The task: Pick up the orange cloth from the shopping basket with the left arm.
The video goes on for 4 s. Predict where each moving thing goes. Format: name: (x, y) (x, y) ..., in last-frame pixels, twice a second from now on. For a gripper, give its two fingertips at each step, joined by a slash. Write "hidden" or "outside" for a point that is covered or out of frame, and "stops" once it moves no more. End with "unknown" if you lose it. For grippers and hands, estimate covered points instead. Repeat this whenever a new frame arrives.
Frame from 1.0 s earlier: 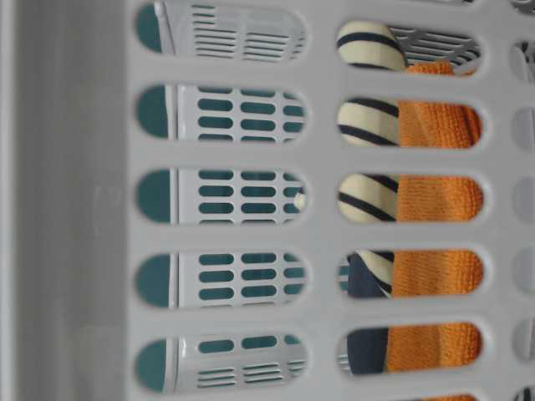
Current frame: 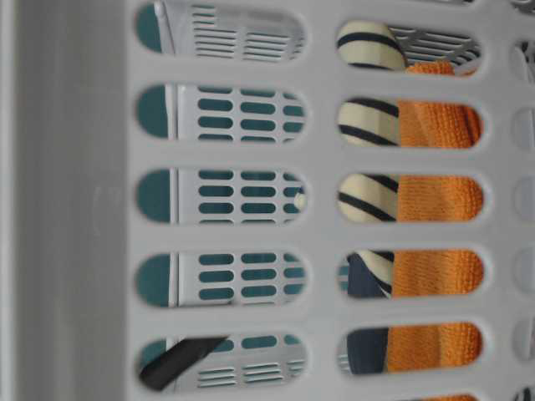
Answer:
orange cloth: (443, 237) (443, 237) (447, 240) (360, 236) hidden hidden hidden hidden hidden
black robot gripper: (239, 307)/(252, 322) (381, 233)/(383, 248) (473, 220)/(474, 235) (377, 213)/(377, 232) outside outside outside outside outside

